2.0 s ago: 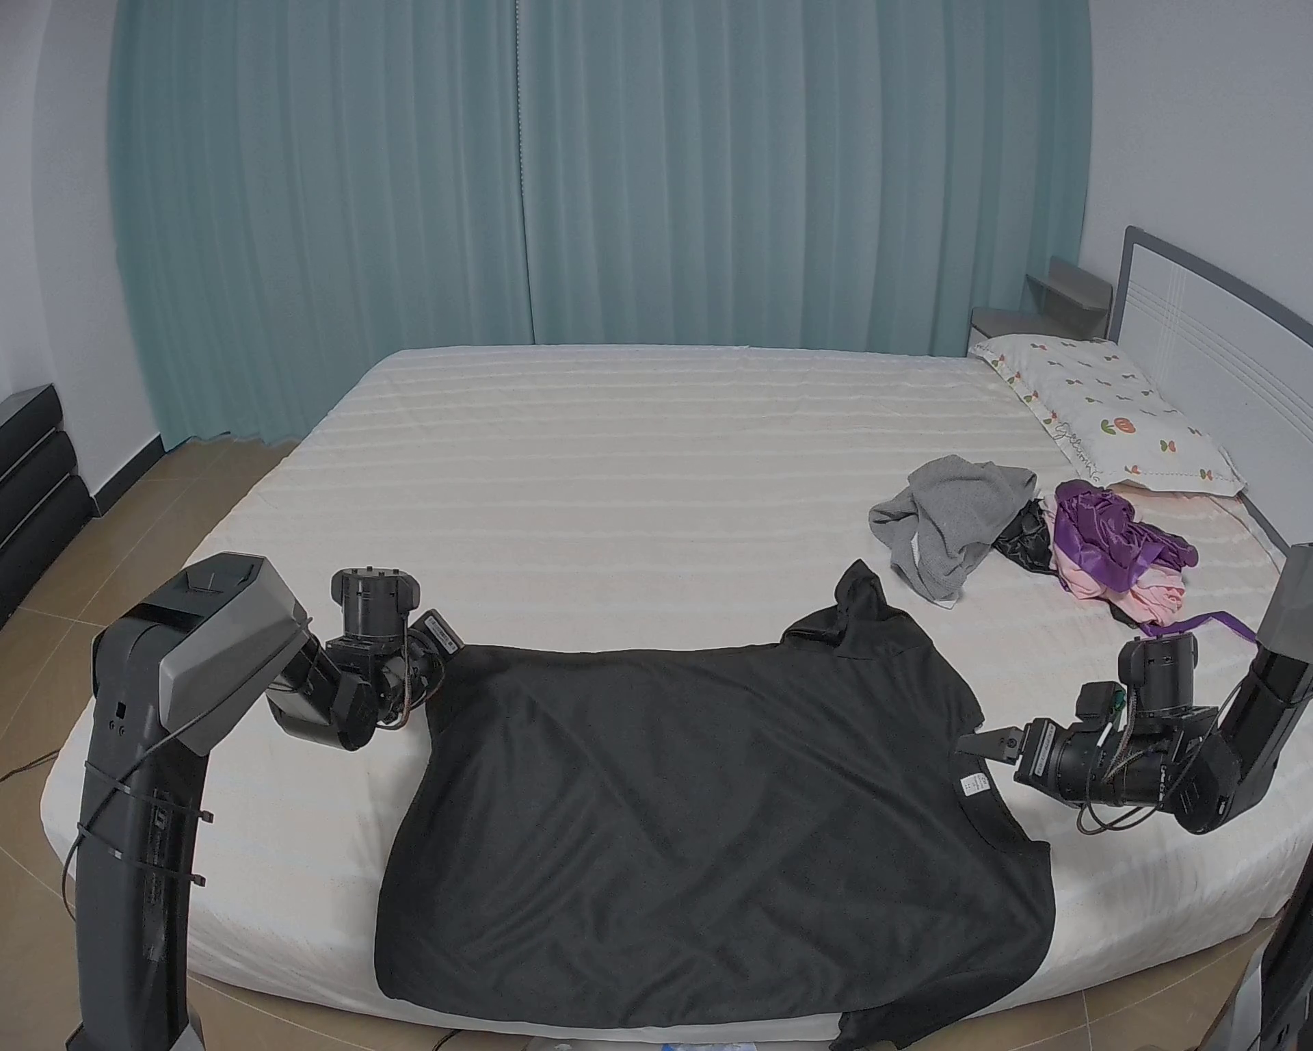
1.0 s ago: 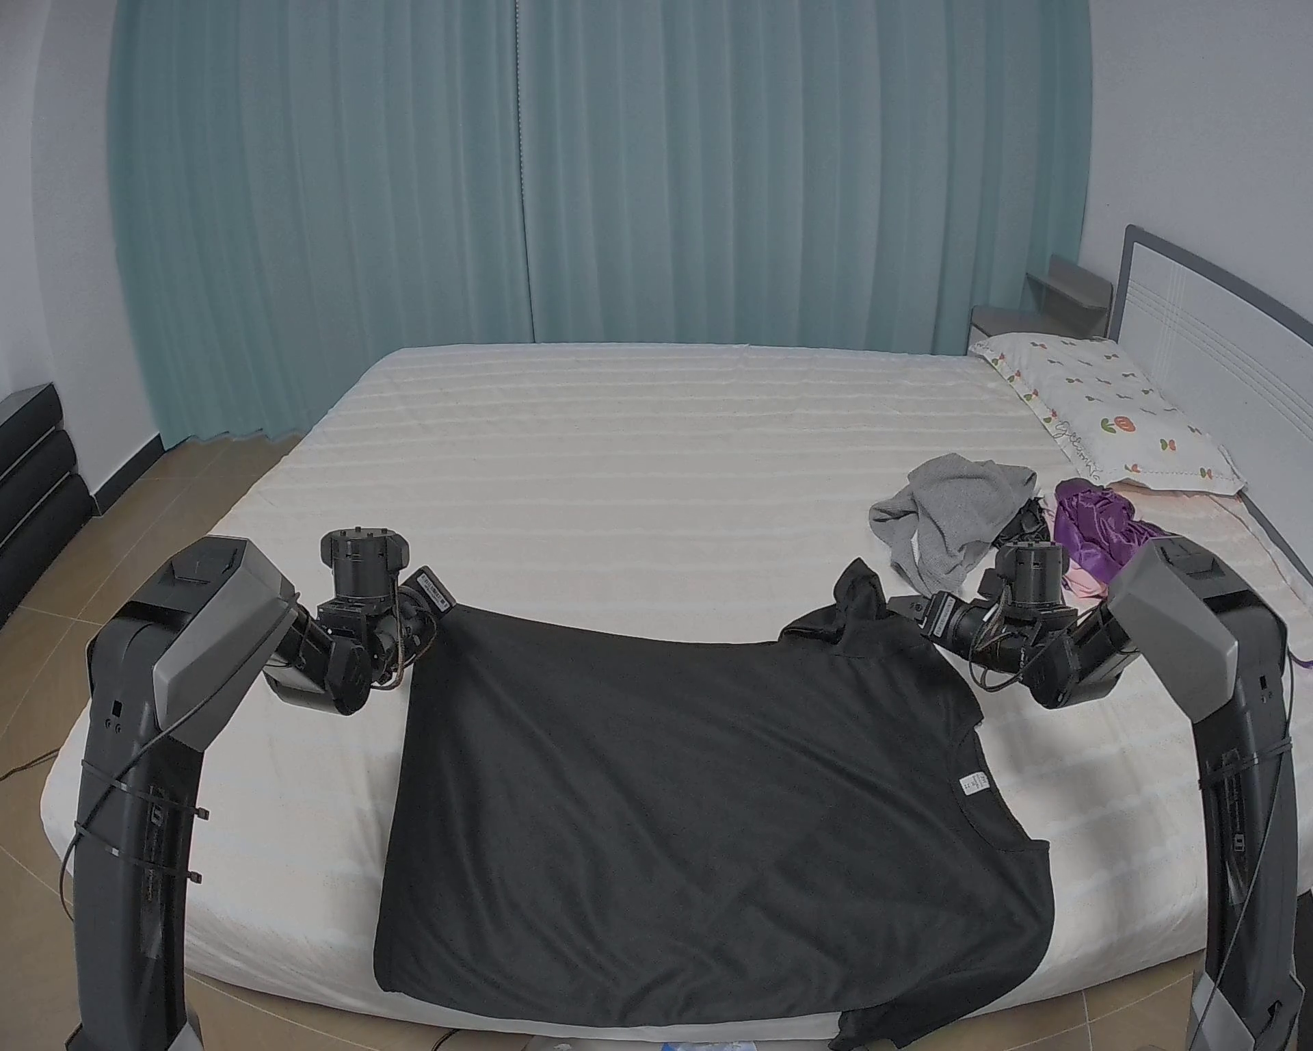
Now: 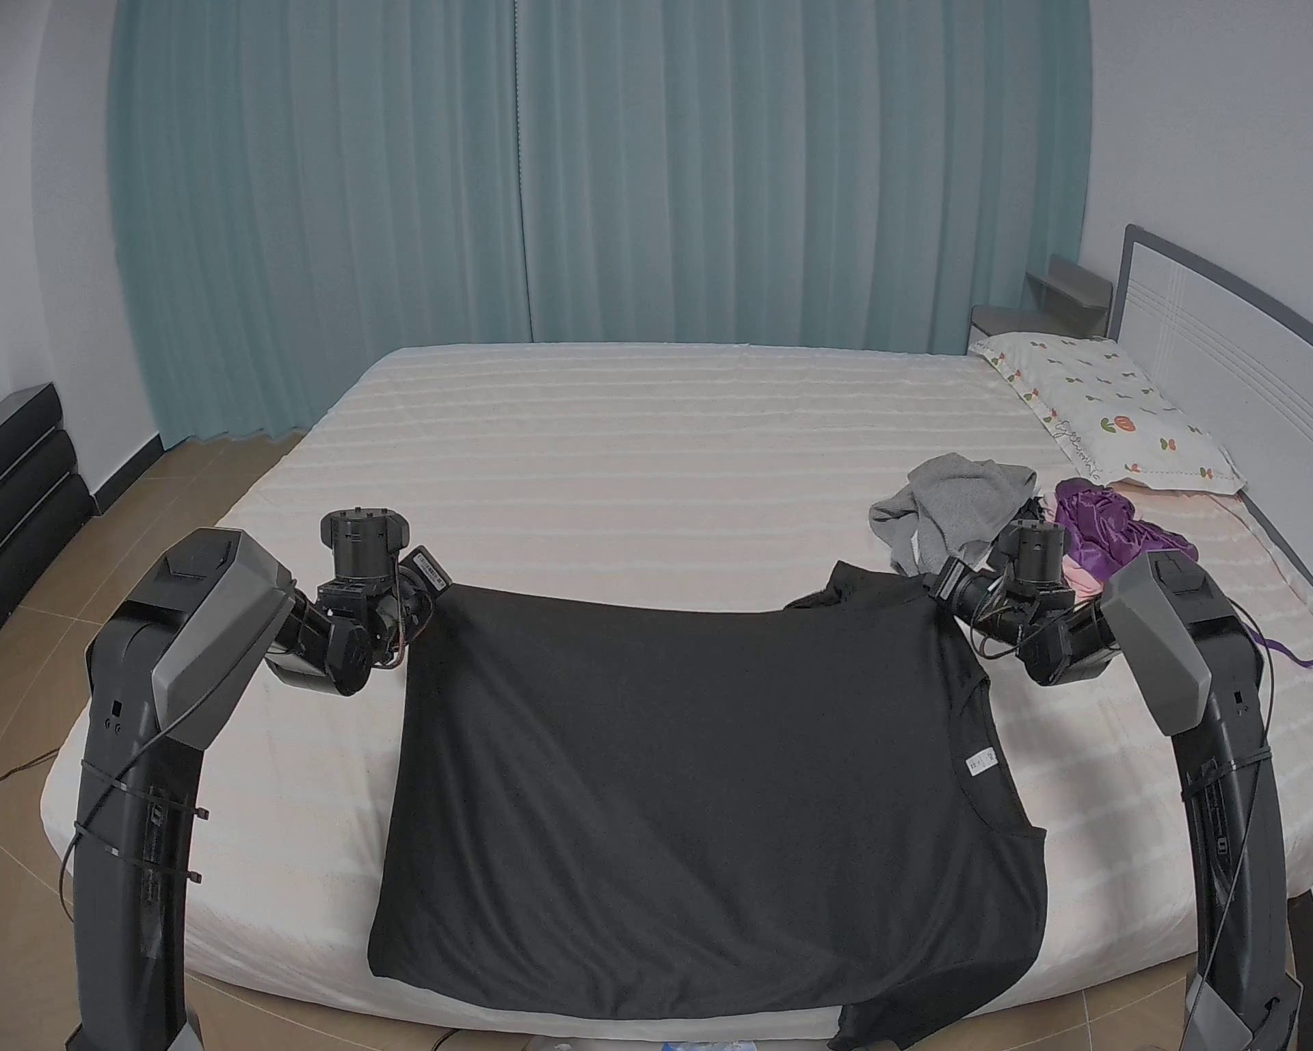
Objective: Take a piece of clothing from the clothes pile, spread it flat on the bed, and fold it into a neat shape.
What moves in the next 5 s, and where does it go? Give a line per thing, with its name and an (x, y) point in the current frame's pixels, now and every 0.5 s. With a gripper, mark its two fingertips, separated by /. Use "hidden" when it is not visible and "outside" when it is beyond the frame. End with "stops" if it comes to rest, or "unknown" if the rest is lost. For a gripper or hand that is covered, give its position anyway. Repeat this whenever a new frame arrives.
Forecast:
black T-shirt: (714, 801) (720, 751) (718, 772) (718, 786) (718, 786) (718, 782) (718, 764) (706, 757) (694, 751) stops
robot's left gripper: (415, 582)/(418, 579) (414, 559)/(418, 556) (426, 581)/(429, 579) (410, 627)/(461, 584) (386, 654)/(444, 604) (371, 753)/(435, 698) (387, 865)/(450, 804) (385, 877)/(448, 815) (390, 872)/(450, 807) (348, 896)/(415, 843) (335, 883)/(398, 830)
robot's right gripper: (932, 583)/(935, 586) (958, 504)/(961, 506) (935, 542)/(938, 544) (910, 569)/(959, 600) (941, 610)/(989, 650) (978, 695)/(1024, 745) (992, 767)/(1031, 814) (990, 791)/(1030, 836) (987, 799)/(1028, 842) stops

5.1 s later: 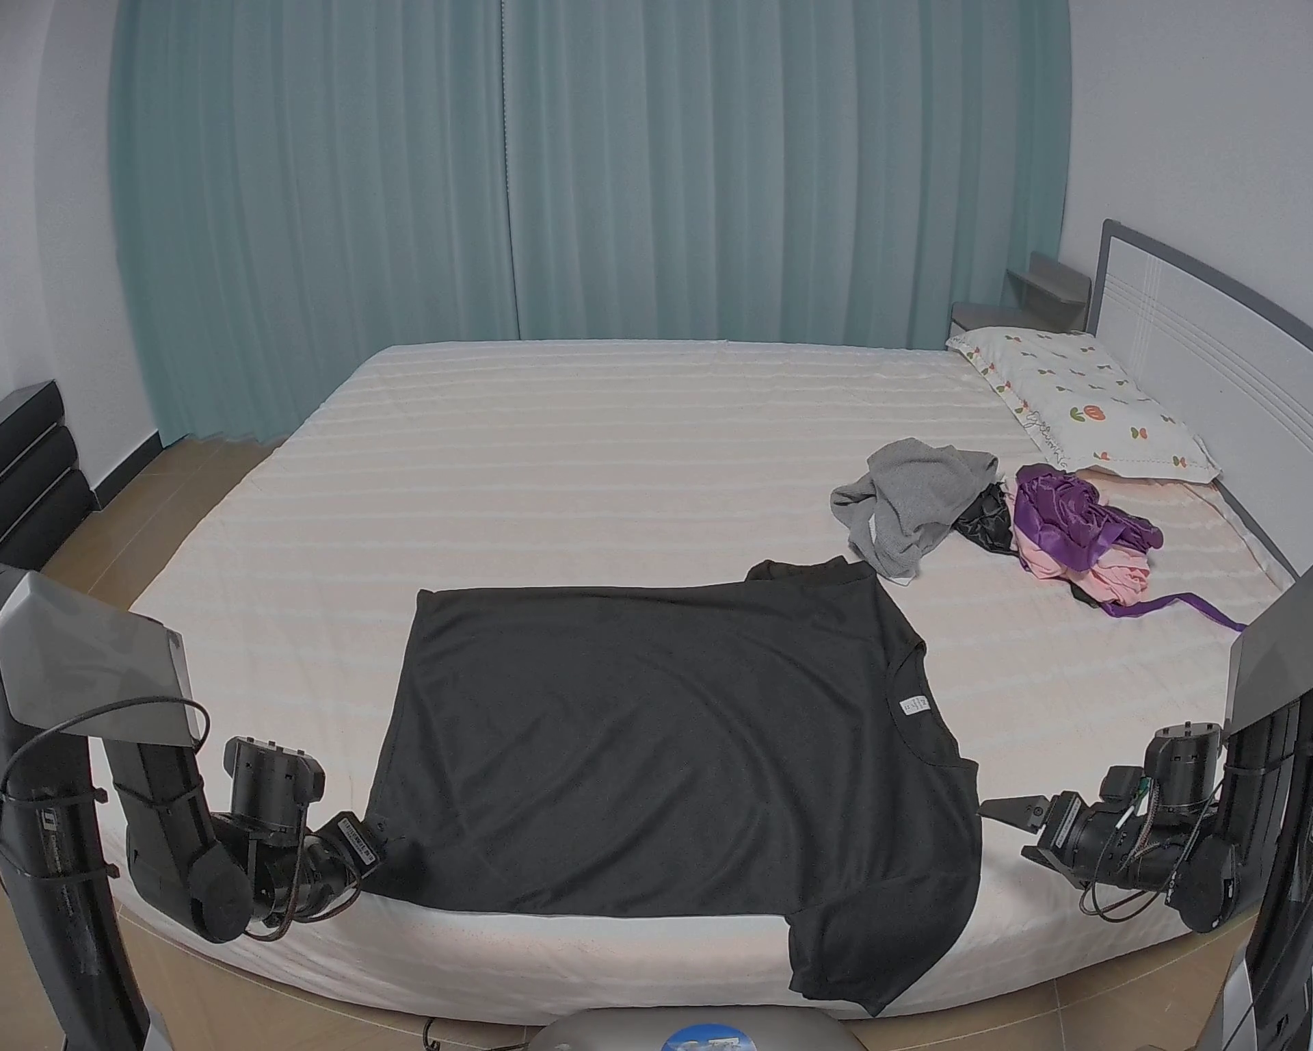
robot's left gripper: (332, 882)/(397, 832) (354, 875)/(358, 873) (345, 889)/(349, 887) (346, 892)/(350, 890) (344, 901)/(348, 899) (343, 902)/(347, 900) (348, 893)/(352, 891) stops
robot's right gripper: (983, 809)/(1025, 851) (968, 842)/(1019, 873) (938, 840)/(993, 868) (967, 868)/(970, 870) (1001, 871)/(1004, 872) (1013, 847)/(1016, 849) (999, 784)/(1002, 785) (960, 773)/(1003, 794) (955, 847)/(1008, 855) (926, 876)/(980, 879) (929, 874)/(961, 876)

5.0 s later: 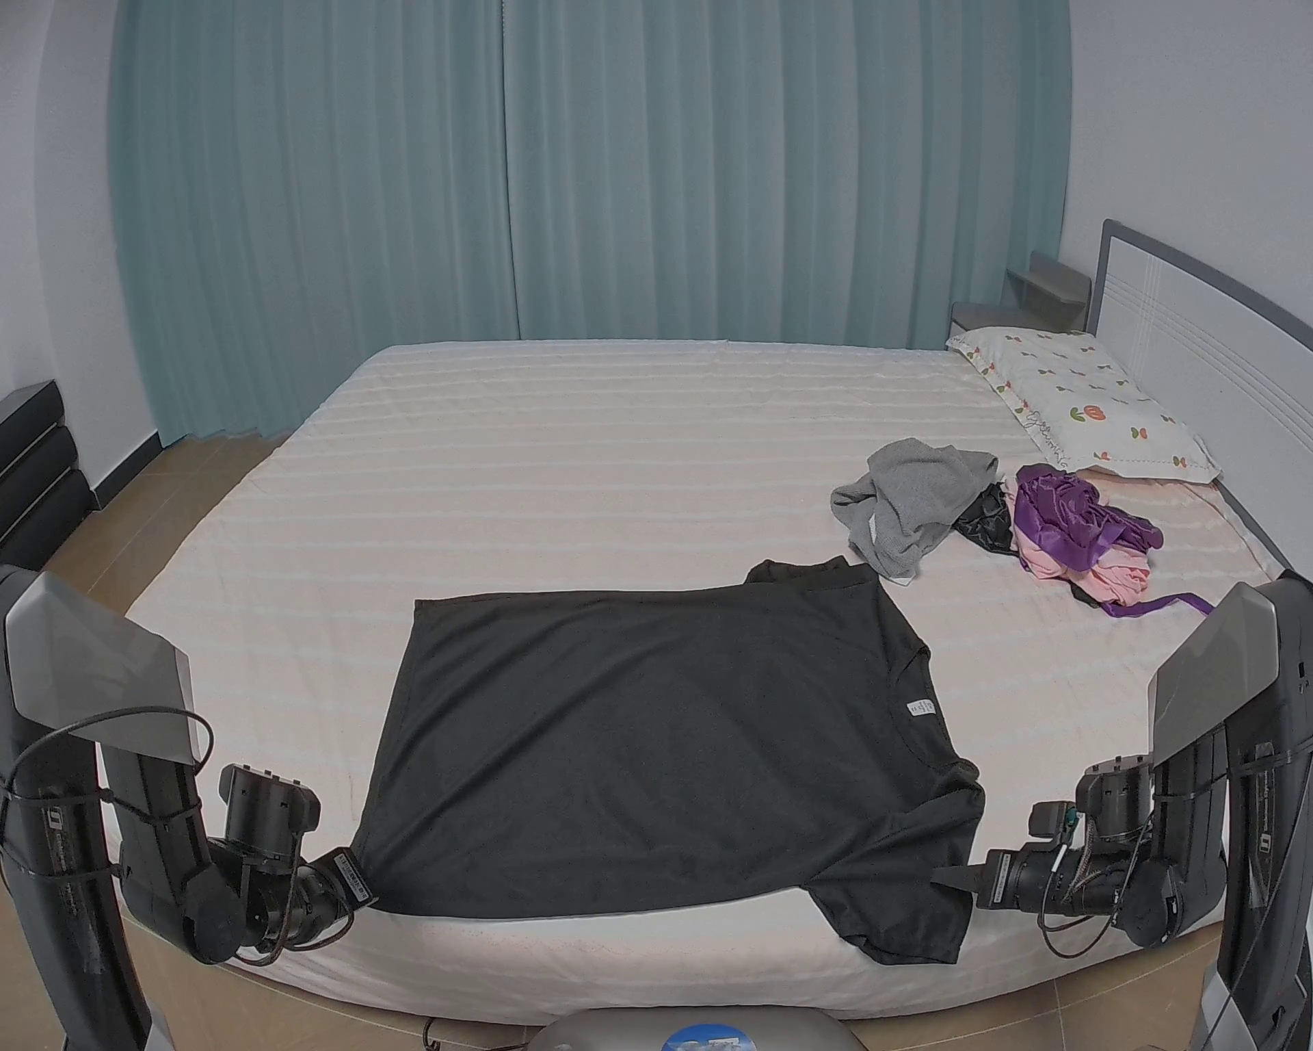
black T-shirt: (683, 747) (688, 746) (689, 748) (689, 749) (689, 749) (688, 749) (687, 753) (687, 769) (687, 786) (687, 797) (686, 799)
robot's left gripper: (351, 893)/(355, 890) (350, 884)/(354, 881) (351, 879)/(355, 876) (341, 888)/(404, 851) (344, 885)/(416, 872) (378, 887)/(410, 882) (359, 890)/(363, 889) (346, 900)/(351, 900) (325, 928)/(330, 929) (312, 958)/(317, 959) (299, 971)/(304, 972)
robot's right gripper: (934, 874)/(959, 876) (991, 867)/(994, 868) (1010, 880)/(1013, 881) (1007, 879)/(1009, 880) (1005, 879)/(1007, 880) (1003, 880)/(1006, 880) (1007, 886)/(1010, 887) (1014, 911)/(1017, 911) (1024, 937)/(1027, 937) (1035, 958)/(1038, 958) (1046, 973)/(1050, 973)

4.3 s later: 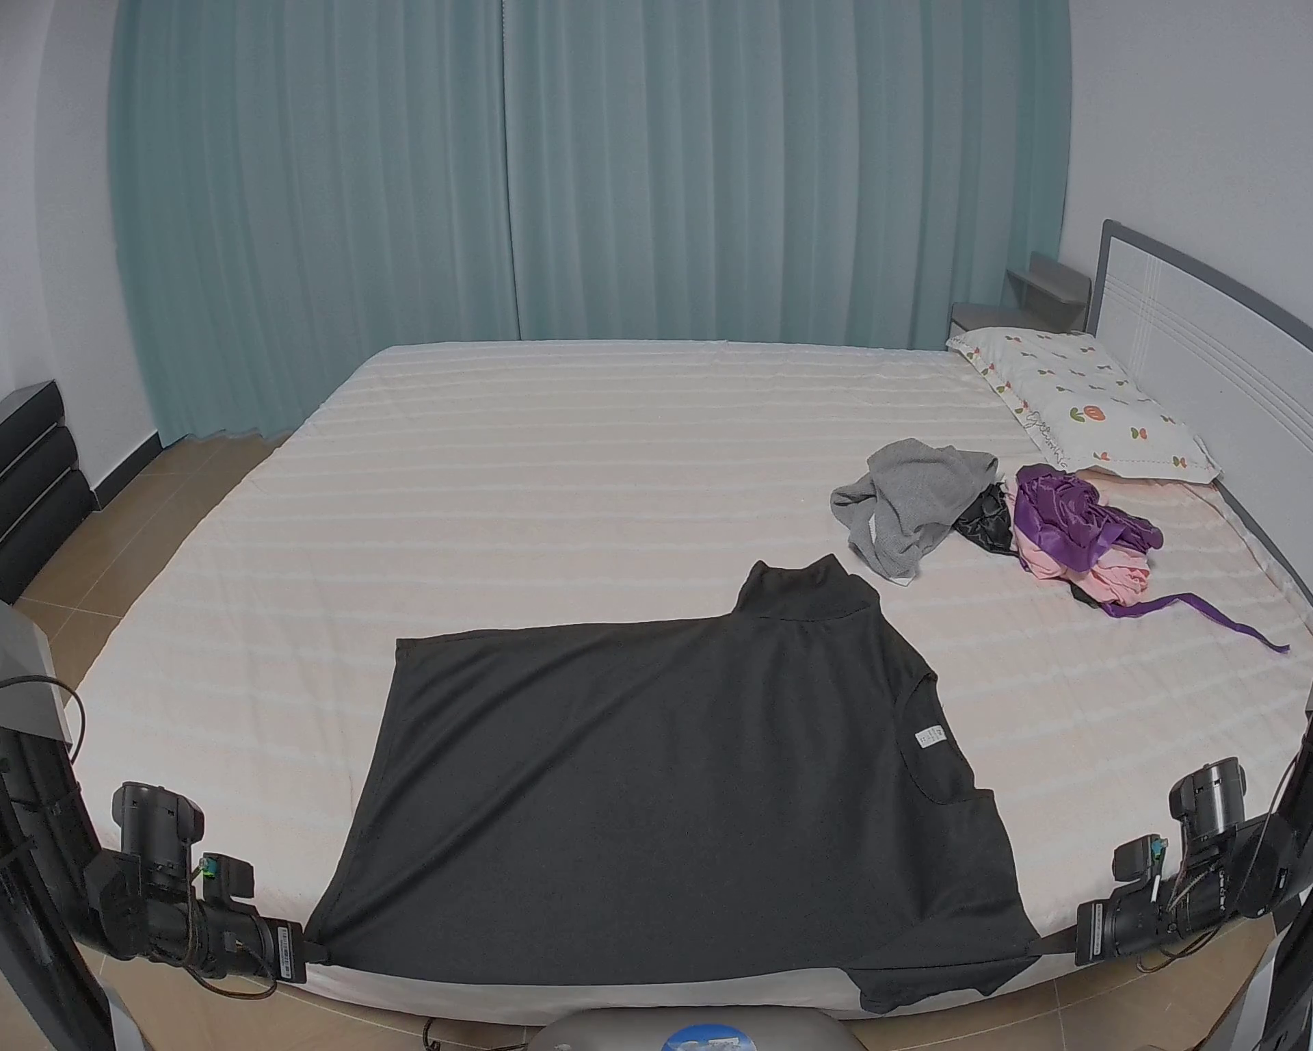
black T-shirt: (687, 796) (686, 798) (686, 800) (685, 793) (684, 781) (683, 773) stops
robot's left gripper: (318, 952)/(323, 953) (303, 965)/(308, 966) (294, 956)/(300, 957) (303, 849)/(308, 848) (304, 828)/(309, 827) (313, 826)/(318, 825) (326, 795)/(331, 793) (317, 794)/(322, 793) (331, 793)/(336, 791) (361, 784)/(366, 782) (364, 797)/(409, 777)
robot's right gripper: (1031, 949)/(1034, 948) (1043, 964)/(1046, 963) (1052, 935)/(1055, 935) (1049, 848)/(1052, 848) (1046, 825)/(1049, 825) (1037, 811)/(1040, 811) (1019, 780)/(1022, 781) (1017, 780)/(1020, 781) (1009, 767)/(1012, 768) (986, 754)/(989, 755) (948, 762)/(970, 769)

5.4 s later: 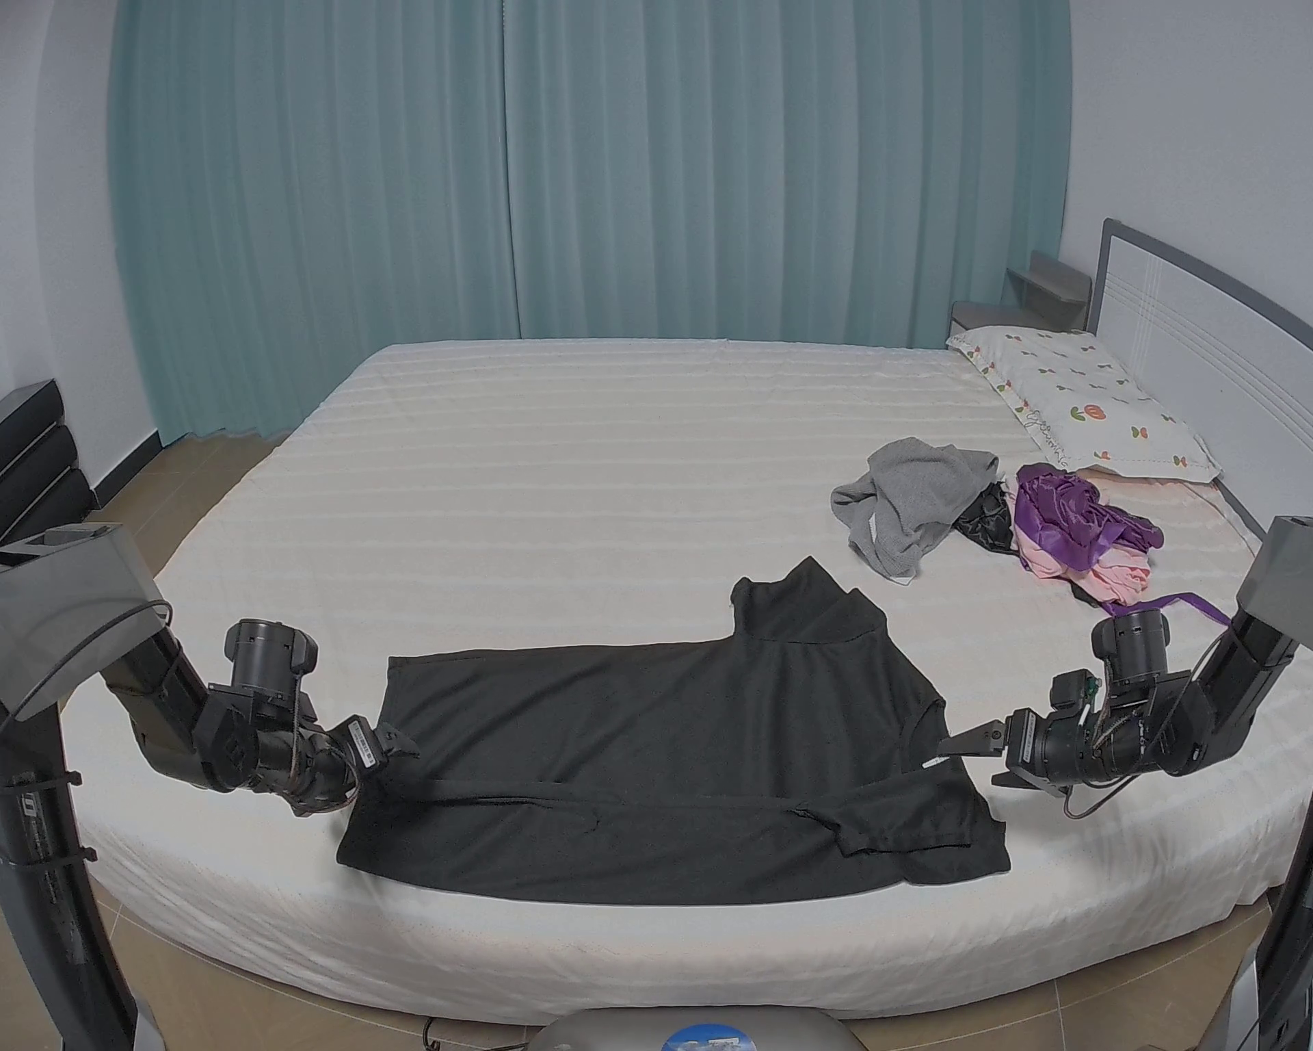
black T-shirt: (681, 766) (681, 776) (681, 792) (681, 792) (681, 792) (681, 792) (681, 792) (681, 792) (681, 783) (681, 768) (681, 749)
robot's left gripper: (345, 796)/(413, 754) (347, 780)/(401, 717) (353, 808)/(413, 756) (368, 792)/(372, 789) (352, 792)/(356, 789) (354, 795)/(357, 792) (355, 796)/(358, 793) (355, 798)/(359, 795) (326, 819)/(386, 765) (326, 840)/(386, 781) (333, 839)/(390, 778)
robot's right gripper: (941, 751)/(995, 780) (946, 759)/(995, 793) (944, 773)/(995, 806) (947, 769)/(1000, 796) (935, 778)/(988, 801) (926, 786)/(979, 805) (956, 796)/(959, 797) (965, 792)/(971, 794) (931, 760)/(984, 789) (886, 802)/(946, 836) (884, 806)/(944, 844)

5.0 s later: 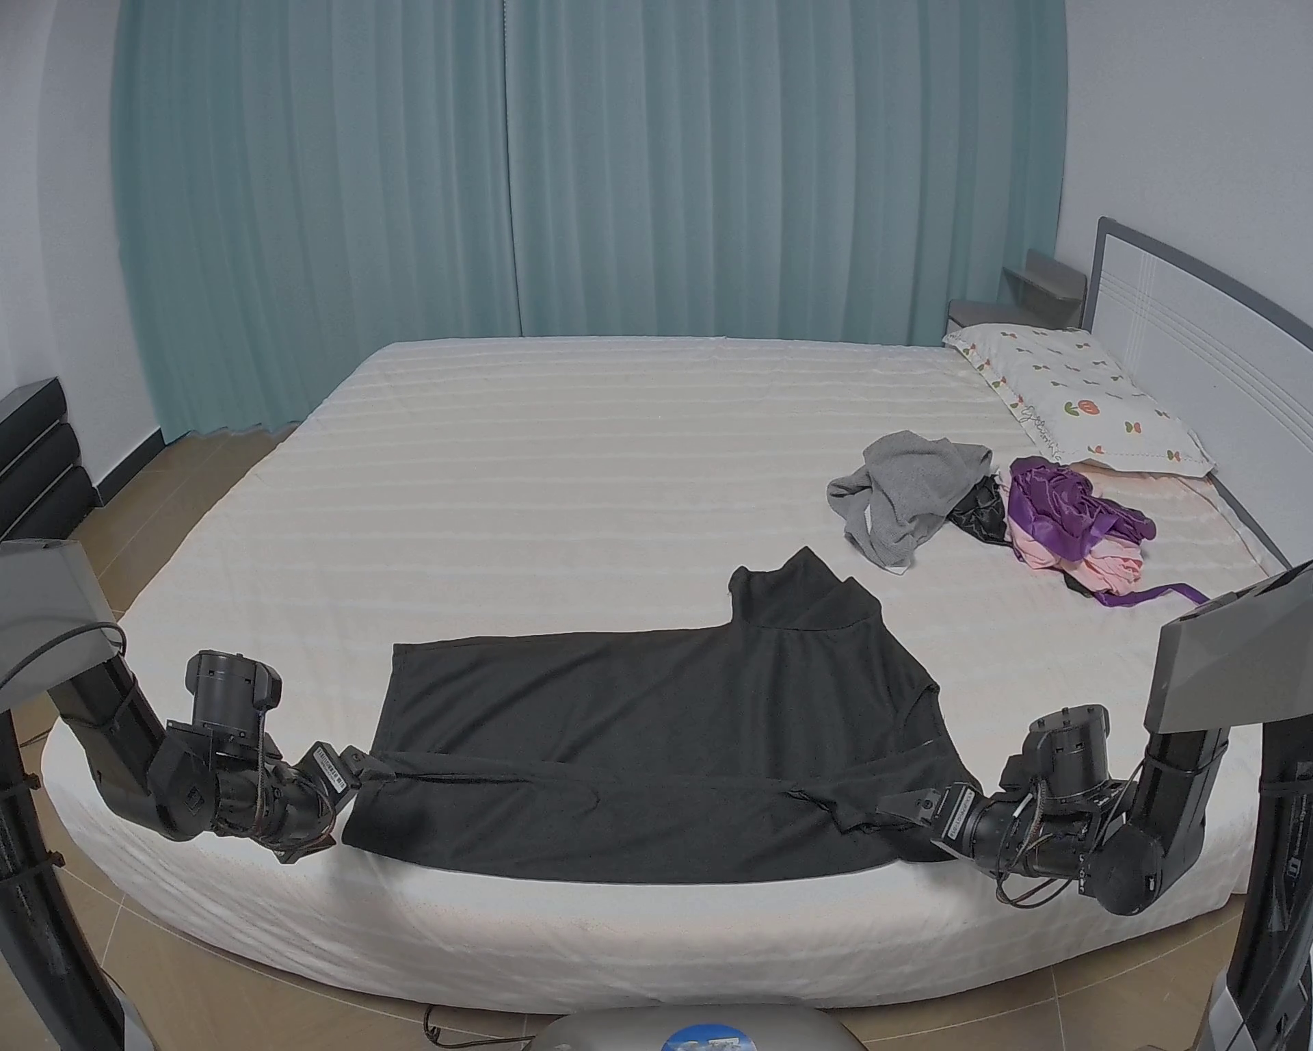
robot's right gripper: (884, 806)/(944, 844) (883, 797)/(941, 839) (887, 777)/(942, 823) (897, 787)/(956, 828) (930, 796)/(933, 799) (938, 798)/(941, 800) (944, 795)/(948, 797) (941, 783)/(944, 786) (932, 801)/(979, 831) (938, 759)/(994, 803) (937, 760)/(992, 803)

